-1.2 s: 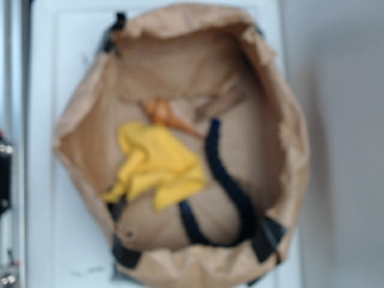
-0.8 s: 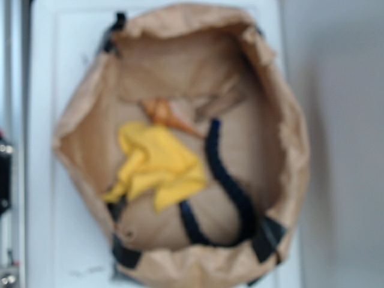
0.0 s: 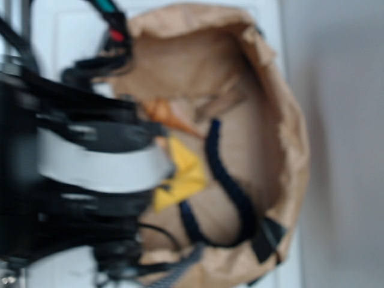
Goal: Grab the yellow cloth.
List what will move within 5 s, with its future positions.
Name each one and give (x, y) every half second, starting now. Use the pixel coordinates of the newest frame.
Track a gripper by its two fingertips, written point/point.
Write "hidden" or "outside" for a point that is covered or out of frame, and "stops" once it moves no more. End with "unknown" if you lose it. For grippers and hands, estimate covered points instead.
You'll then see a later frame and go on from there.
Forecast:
robot gripper: (141, 139)/(141, 183) (184, 140)/(184, 182) (188, 138)/(188, 180) (181, 137)/(186, 160) (168, 137)/(180, 128) (156, 135)/(174, 101) (153, 128)/(170, 93) (133, 130)/(146, 94) (114, 137)/(124, 100) (114, 144)/(123, 107) (125, 174)/(133, 137)

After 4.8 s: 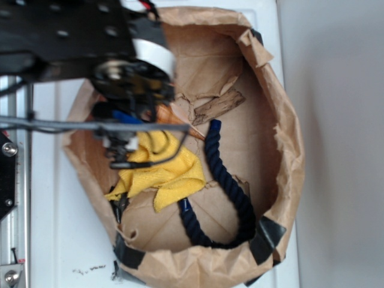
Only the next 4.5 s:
robot gripper: (125, 150)/(133, 113) (122, 200)/(130, 163) (116, 204)/(124, 167) (120, 201)/(128, 164) (124, 198)/(132, 161) (138, 207)/(146, 169) (152, 215)/(160, 178) (163, 222)/(170, 185) (160, 224)/(167, 187) (158, 226)/(164, 189)

